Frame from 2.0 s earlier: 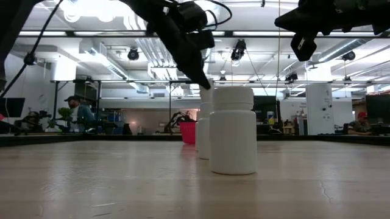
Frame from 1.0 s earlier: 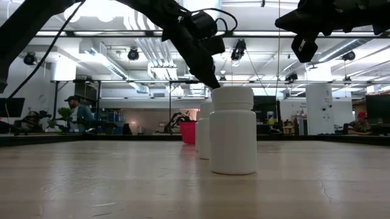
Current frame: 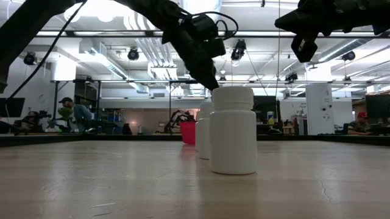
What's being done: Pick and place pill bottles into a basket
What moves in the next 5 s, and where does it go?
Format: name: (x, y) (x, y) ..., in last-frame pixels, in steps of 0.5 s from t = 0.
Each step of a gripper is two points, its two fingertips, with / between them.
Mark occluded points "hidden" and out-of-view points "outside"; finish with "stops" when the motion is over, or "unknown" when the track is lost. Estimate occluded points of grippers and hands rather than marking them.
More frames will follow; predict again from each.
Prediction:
robot's left gripper: (221, 95)/(220, 94) (221, 94)/(224, 91) (220, 93)/(225, 89) (222, 104)/(227, 101) (222, 106)/(227, 104) (223, 111)/(228, 109) (224, 113)/(228, 111) (223, 116)/(227, 114) (222, 122)/(227, 121) (221, 123)/(229, 120) (228, 101)/(236, 95)

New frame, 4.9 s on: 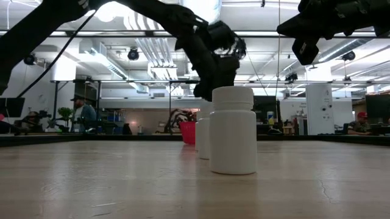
robot's left gripper: (228, 111)/(236, 105) (217, 72)/(223, 63) (211, 50)/(213, 39) (196, 87)/(195, 82) (203, 88)/(203, 84) (202, 92)/(203, 90) (205, 98)/(206, 96) (204, 106)/(206, 105) (208, 111)/(211, 110) (209, 113)/(212, 112) (211, 112)/(213, 109)

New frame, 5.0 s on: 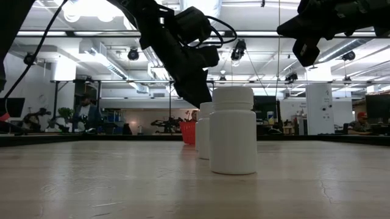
robot's left gripper: (211, 112)/(213, 109) (215, 100)/(218, 96) (208, 105)/(210, 103) (206, 110)/(209, 108) (205, 113)/(207, 111) (208, 113)/(212, 109) (207, 116)/(210, 113) (208, 122)/(211, 118) (208, 122)/(211, 119) (214, 118)/(217, 115) (211, 121)/(214, 117)

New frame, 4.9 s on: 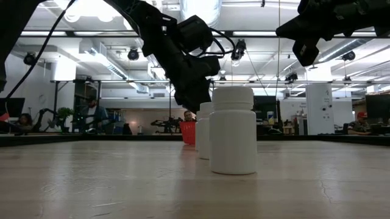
robot's left gripper: (211, 120)/(214, 117) (211, 121)/(213, 119) (210, 104)/(211, 102) (208, 86)/(210, 85) (205, 93)/(207, 92) (210, 107)/(212, 106) (215, 107)/(217, 106) (215, 117)/(217, 116) (216, 115)/(219, 115) (215, 120)/(218, 120) (218, 117)/(221, 116)

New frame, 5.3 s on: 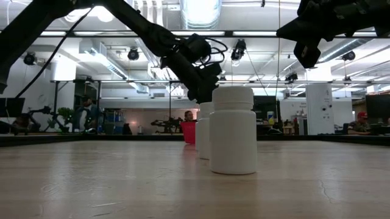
robot's left gripper: (220, 110)/(224, 110) (218, 68)/(222, 65) (207, 50)/(211, 41) (197, 39)/(200, 26) (194, 31)/(196, 18) (183, 43)/(185, 32) (186, 50)/(187, 37) (190, 47)/(192, 34) (191, 45)/(192, 30) (191, 44)/(191, 23) (190, 42)/(186, 23)
robot's right gripper: (277, 34)/(277, 34) (277, 34)/(277, 34) (271, 42)/(271, 42) (269, 39)/(269, 39) (264, 30)/(264, 31) (231, 14)/(232, 23) (222, 26)/(225, 35) (217, 23)/(220, 32) (217, 17)/(222, 30) (217, 10)/(222, 31) (225, 19)/(228, 38)

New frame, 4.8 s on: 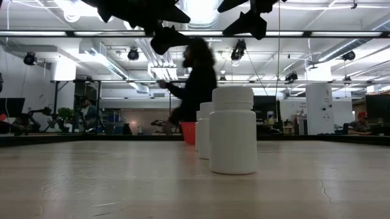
robot's left gripper: (192, 40)/(188, 20) (186, 49)/(181, 30) (187, 47)/(183, 29) (194, 39)/(193, 19) (182, 23)/(183, 3) (162, 39)/(163, 20) (171, 51)/(170, 34) (186, 64)/(185, 48) (190, 76)/(186, 62) (196, 81)/(192, 67) (187, 83)/(191, 70)
robot's right gripper: (220, 12)/(224, 33) (226, 22)/(228, 39) (227, 23)/(228, 38) (225, 22)/(227, 38) (217, 19)/(219, 37) (218, 21)/(220, 36) (218, 21)/(220, 36) (223, 11)/(226, 28) (230, 13)/(232, 28) (231, 11)/(232, 28) (233, 26)/(235, 41)

